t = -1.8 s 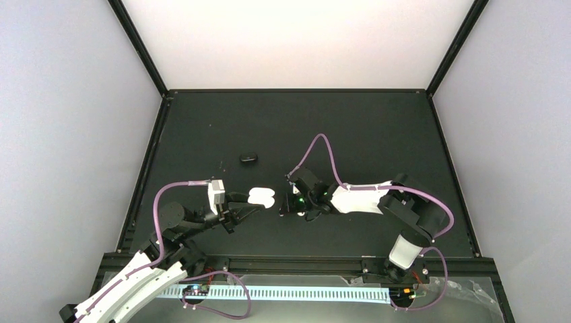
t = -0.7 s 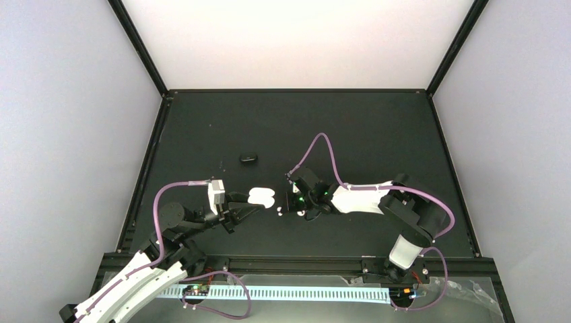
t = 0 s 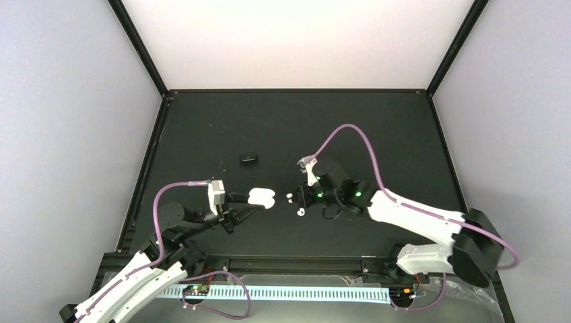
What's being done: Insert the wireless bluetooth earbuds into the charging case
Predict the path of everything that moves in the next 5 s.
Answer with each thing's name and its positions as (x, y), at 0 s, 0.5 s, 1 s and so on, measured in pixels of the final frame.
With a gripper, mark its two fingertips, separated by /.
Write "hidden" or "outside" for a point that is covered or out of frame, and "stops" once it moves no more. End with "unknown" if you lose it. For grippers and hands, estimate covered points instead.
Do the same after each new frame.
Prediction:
white charging case: (261, 197) (270, 199) (285, 212) (285, 215) (285, 219) stops
white earbud: (289, 197) (318, 195) (318, 209) (308, 216) (299, 223) (295, 226) stops
left gripper: (256, 197)/(263, 207) (265, 198)/(271, 208) (279, 210)/(284, 220) (279, 212)/(283, 223) (278, 215)/(282, 227) (279, 218)/(282, 230) stops
right gripper: (291, 196)/(291, 201) (322, 195)/(321, 199) (321, 209)/(320, 212) (312, 214)/(311, 218) (302, 220)/(302, 224) (299, 223)/(300, 227) stops

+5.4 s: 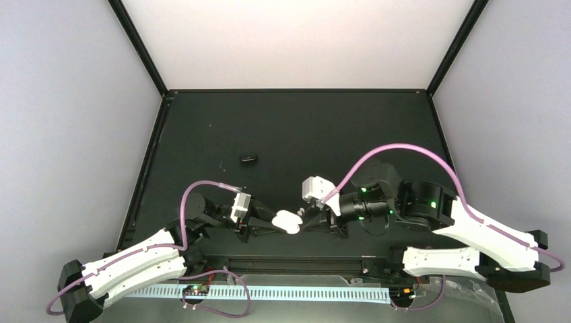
white charging case: (287, 222) (279, 217) (274, 213) (271, 211) stops
white earbud: (292, 228) (285, 222) (280, 218) (277, 215) stops
white earbud: (301, 212) (301, 212) (301, 212) (300, 213) (298, 213) (289, 213) (287, 212) hidden hidden hidden hidden
left gripper: (281, 219)/(284, 231) (274, 214)/(278, 226) (269, 211)/(274, 222) stops
right gripper: (301, 226)/(302, 229) (310, 200)/(311, 205) (306, 204)/(305, 211) (301, 207)/(300, 214) (295, 206)/(294, 213) (290, 202)/(290, 210) (286, 200)/(288, 208) (282, 204)/(284, 213) (277, 216)/(280, 225) (283, 207)/(285, 216) (280, 202)/(285, 211)

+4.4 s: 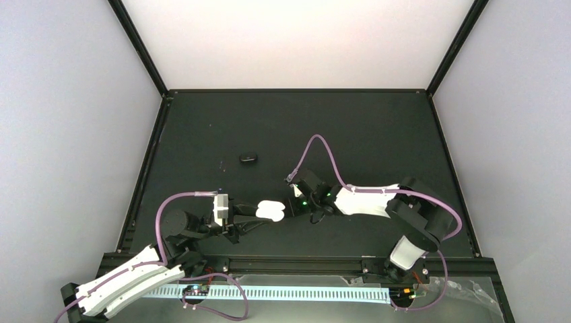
white earbud: hidden hidden (286, 211) (287, 211) (288, 210) hidden hidden hidden hidden (310, 177) (309, 188)
right gripper: (283, 208)/(285, 217) (281, 203)/(285, 212) (279, 200)/(285, 209) (280, 201)/(285, 209) (281, 201)/(286, 209) (284, 203)/(289, 209) (286, 205)/(290, 210) (288, 206)/(291, 210) (290, 206)/(293, 210) (305, 186)/(306, 190) (312, 186)/(313, 190)

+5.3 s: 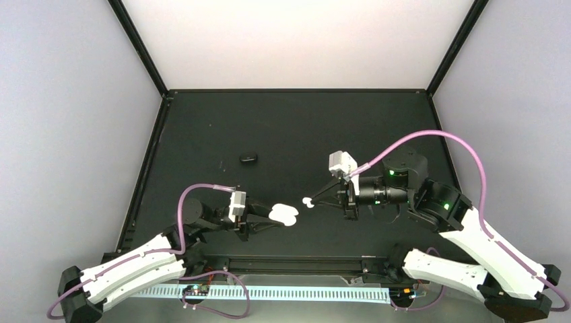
white earbud: (308, 202) (298, 216) (292, 220) (291, 220) (291, 220) (285, 220) (281, 222) stops
right gripper: (311, 199)/(312, 203) (301, 213)/(302, 217) (294, 216)/(296, 221) (292, 216)/(294, 221) (290, 216)/(292, 221) (285, 219)/(286, 223) (282, 222)/(284, 225) (282, 222)/(284, 226) (282, 222)/(284, 225) (288, 210)/(287, 218) (295, 195)/(291, 208)

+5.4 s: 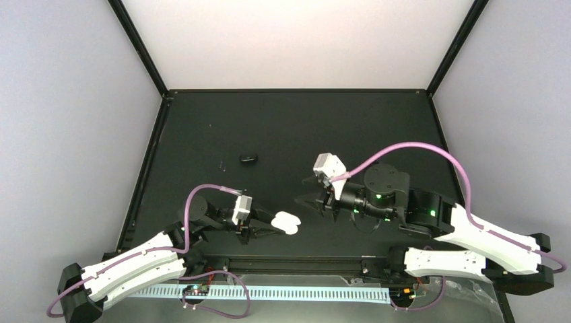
white charging case: (285, 223) (283, 221) (282, 219) (281, 219) (280, 218) (280, 213) (278, 206) (275, 202) (275, 194) (279, 177) (287, 173)
left gripper: (279, 220)/(283, 232) (277, 218)/(281, 230) (276, 216)/(280, 228) (275, 215)/(279, 226) (275, 214)/(279, 225) (274, 209)/(279, 220) (273, 203)/(278, 212) (270, 199)/(276, 208) (270, 192)/(276, 200) (276, 173)/(283, 181) (284, 164)/(291, 174)
right gripper: (302, 182)/(295, 200) (297, 193)/(295, 203) (292, 202)/(294, 206) (288, 207)/(290, 210) (287, 208)/(289, 211) (288, 204)/(289, 208) (290, 199)/(291, 203) (291, 195)/(292, 197) (300, 187)/(301, 190) (319, 183)/(320, 186) (324, 186)/(325, 189)

